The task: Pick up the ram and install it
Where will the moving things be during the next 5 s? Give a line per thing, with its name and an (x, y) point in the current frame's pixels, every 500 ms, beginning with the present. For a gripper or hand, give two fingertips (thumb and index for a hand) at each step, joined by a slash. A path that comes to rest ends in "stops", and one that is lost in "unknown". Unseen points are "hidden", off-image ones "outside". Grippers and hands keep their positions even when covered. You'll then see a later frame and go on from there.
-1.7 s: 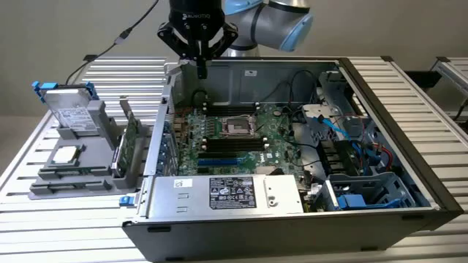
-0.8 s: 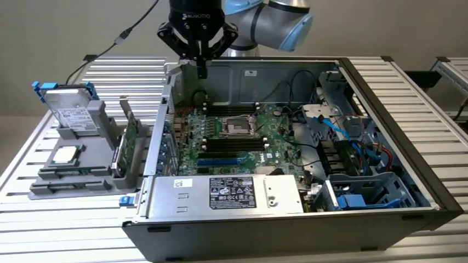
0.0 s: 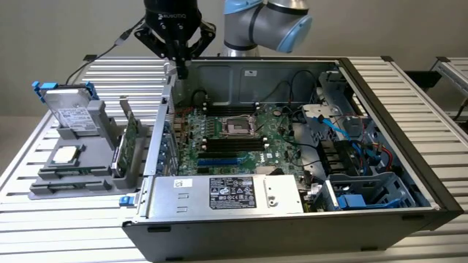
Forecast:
gripper: (184, 75)/(183, 75) (171, 76)/(171, 76) (159, 76)/(158, 76) (146, 77)/(146, 77) (134, 77)/(134, 77) (126, 79)/(126, 79) (119, 80)/(119, 80) (112, 83)/(112, 83) (106, 86)/(106, 86) (100, 89)/(100, 89) (94, 92)/(94, 92)

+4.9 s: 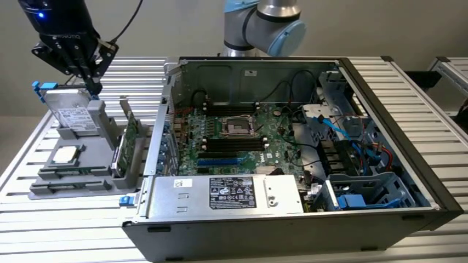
gripper: (95, 91)/(95, 91) (89, 96)/(89, 96) (83, 101)/(83, 101) (78, 106)/(78, 106) (71, 111)/(71, 111) (64, 115)/(64, 115) (58, 119)/(58, 119) (53, 122)/(53, 122) stops

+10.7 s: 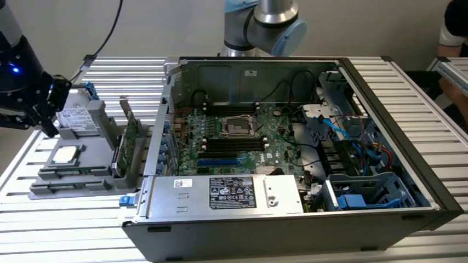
human hand on the left: outside outside outside outside (403, 69)/(396, 72) (357, 53)/(350, 55) (287, 39)/(280, 41) (203, 24)/(194, 26) (168, 26)/(159, 29) (134, 29)/(128, 32) (108, 31)/(104, 34)
human hand on the right: outside outside outside outside outside outside outside (339, 44)/(337, 51) outside outside (207, 45)/(211, 50)
gripper: (51, 132)/(51, 132) (51, 133)/(50, 133) (50, 135)/(50, 135) (50, 136)/(50, 136) (50, 137)/(50, 137) (50, 139)/(49, 139) (50, 140)/(49, 140) (51, 142)/(51, 142) (54, 143)/(54, 143) stops

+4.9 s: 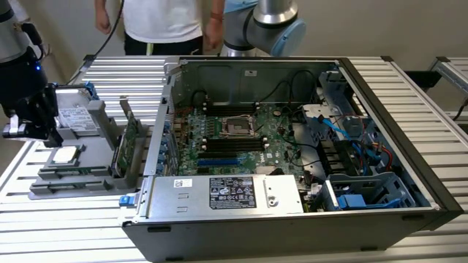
gripper: (55, 143)/(55, 144) (56, 140)/(53, 148) (58, 142)/(55, 151) (60, 145)/(56, 154) (61, 148)/(58, 157) (62, 151)/(59, 160) (64, 154)/(60, 163) (65, 157)/(62, 166) (66, 161)/(63, 170) (67, 166)/(64, 175) (67, 171)/(64, 180)

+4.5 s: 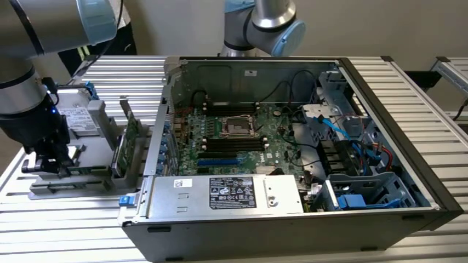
gripper: (67, 166)/(64, 175) (67, 171)/(64, 180) (68, 174)/(65, 182) (70, 176)/(67, 185) (73, 178)/(70, 187) (75, 179)/(73, 188) (77, 180)/(74, 189) (77, 181)/(75, 189) stops

